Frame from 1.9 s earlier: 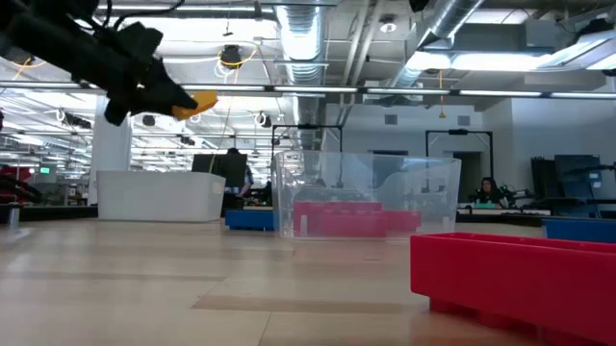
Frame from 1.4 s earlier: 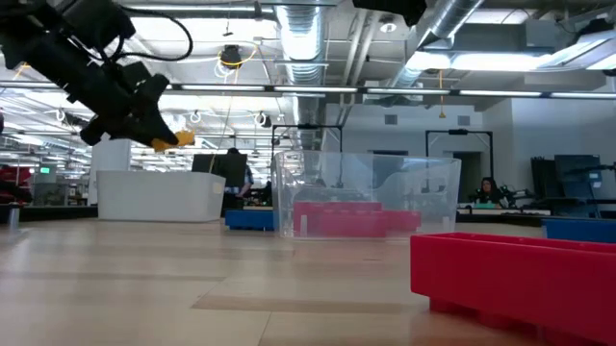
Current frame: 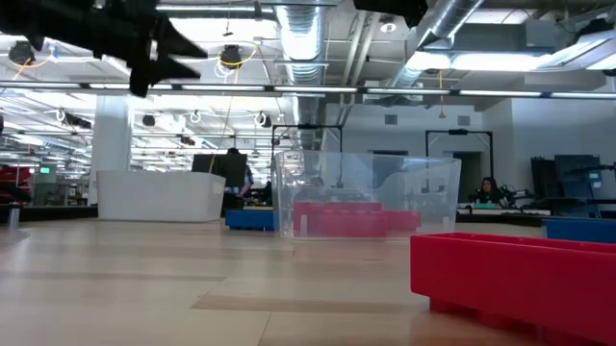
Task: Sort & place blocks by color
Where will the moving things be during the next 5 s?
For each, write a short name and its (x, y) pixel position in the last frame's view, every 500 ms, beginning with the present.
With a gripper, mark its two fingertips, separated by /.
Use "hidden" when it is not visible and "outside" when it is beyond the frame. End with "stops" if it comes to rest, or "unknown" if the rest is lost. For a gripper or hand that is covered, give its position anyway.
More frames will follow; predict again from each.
robot's left gripper: (199, 77)/(206, 61) (201, 43)/(198, 24) (203, 64)/(197, 47) (205, 67)/(199, 50) (206, 67)/(200, 48) (205, 66)/(199, 48) (205, 67)/(199, 48) (205, 67)/(199, 48) (205, 66)/(199, 47) (207, 46)/(201, 26) (211, 61)/(205, 41)
robot's right gripper: outside/(356, 7) outside/(357, 15) (350, 23)/(355, 43) (353, 37)/(361, 57) (369, 53)/(376, 73) (379, 64)/(386, 82) (379, 65)/(387, 83) (379, 65)/(387, 83) (380, 66)/(387, 83) (384, 70)/(391, 87) (386, 72)/(394, 89)

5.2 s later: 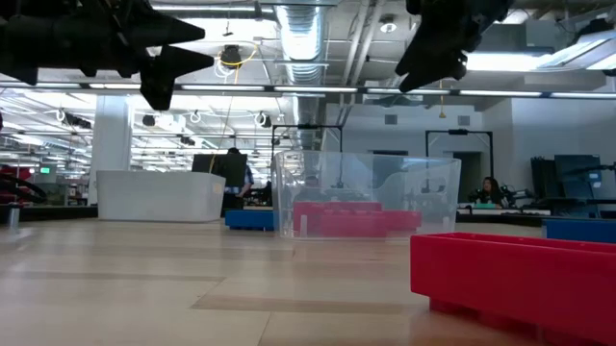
robot's right gripper: (395, 73)/(400, 90) (426, 80)/(429, 98) (425, 81)/(429, 99) (425, 81)/(429, 99) (422, 84)/(428, 101) (453, 106)/(455, 118) (492, 132)/(492, 140) (554, 192)/(549, 196) (557, 180)/(547, 191) (563, 187)/(550, 200) (575, 220)/(557, 225)

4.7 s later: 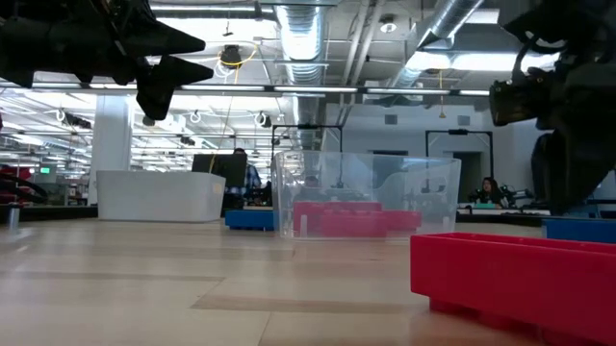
blue block: (585, 233) (585, 233) (583, 233) (580, 191) (575, 119) hidden hidden hidden hidden hidden hidden
robot's left gripper: (211, 70)/(204, 47) (211, 72)/(204, 49) (212, 74)/(205, 52) (212, 74)/(205, 52) (212, 75)/(205, 53) (213, 74)/(207, 53) (214, 72)/(208, 51) (214, 72)/(208, 51) (213, 70)/(206, 49) (207, 26)/outside outside
robot's right gripper: (572, 201)/(557, 213) (585, 259)/(560, 251) (582, 256)/(561, 249) (565, 245)/(557, 243) (549, 146)/(539, 158) outside outside outside outside (600, 19)/(562, 94) (524, 16)/(497, 83)

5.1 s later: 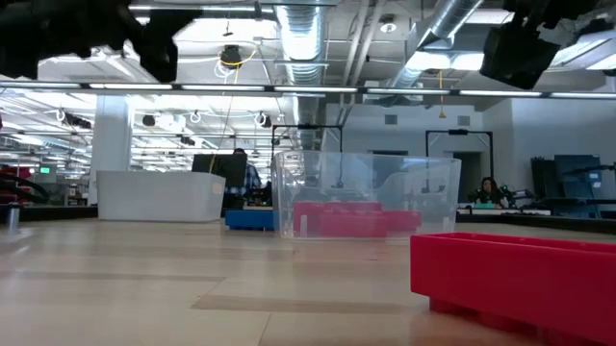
blue block: (251, 220) (251, 220) (251, 220) (251, 220) (251, 220) (241, 199) (255, 113) (270, 90) (284, 86) stops
robot's left gripper: (199, 4)/outside (216, 79)/(208, 61) (235, 156)/(223, 152) (255, 199)/(245, 203) (248, 225)/(237, 229) (231, 216)/(228, 217) (251, 118)/(249, 118) (253, 75)/(254, 74) (274, 99)/(277, 98) (275, 95)/(277, 94) (276, 94)/(278, 92)
robot's right gripper: (521, 12)/(493, 79) (513, 55)/(486, 115) (510, 55)/(480, 117) (510, 55)/(480, 117) (511, 55)/(480, 117) (511, 58)/(480, 119) (365, 43)/(373, 90) (303, 37)/(313, 84) (269, 52)/(279, 96) (270, 74)/(272, 85) (270, 70)/(270, 70)

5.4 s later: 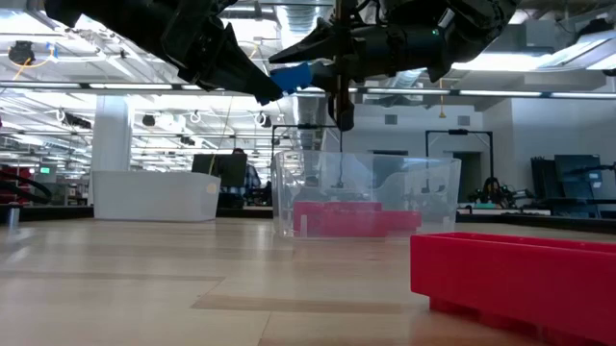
blue block: (285, 82) (285, 81) (282, 84) (277, 88) (273, 92) (277, 77) (277, 72) (275, 75) (277, 88) (317, 52) hidden
robot's left gripper: (276, 94)/(278, 92) (275, 91)/(278, 90) (275, 91)/(277, 90) (277, 86)/(280, 85) (270, 96)/(272, 95) (263, 95)/(265, 95) (266, 80)/(268, 79) (266, 81)/(267, 81) (265, 81)/(268, 80) (257, 33)/(259, 22) outside
robot's right gripper: (269, 61)/(271, 73) (276, 62)/(285, 114) (278, 74)/(284, 106) (281, 87)/(281, 88) (281, 68)/(283, 80) (277, 54)/(285, 107) (274, 58)/(284, 108) (275, 65)/(281, 98) (278, 77)/(281, 92) (299, 56)/(300, 74) (451, 7)/(447, 28)

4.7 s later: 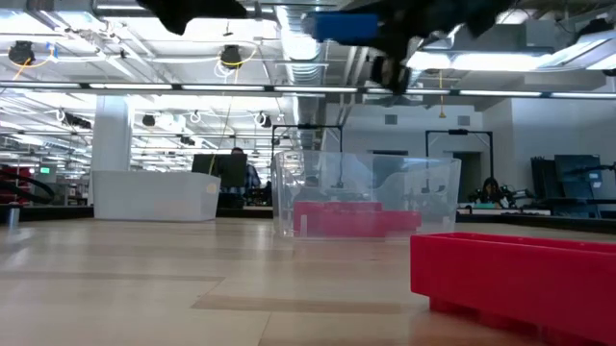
red block: (525, 286) (525, 286) (525, 286) (525, 286) (525, 286) (525, 286) (525, 286) (525, 286) (555, 274) (584, 265) (460, 185)
robot's left gripper: (245, 12)/outside outside outside outside (244, 7)/outside (244, 10)/outside (245, 20)/outside (239, 13)/outside stops
robot's right gripper: (335, 21)/(334, 40) outside/(571, 22) outside outside outside (448, 126)/(445, 187) (440, 167)/(436, 196) (478, 222)/(481, 240) (491, 281)/(497, 281) (573, 307)/(553, 296) (378, 119)/(384, 123)

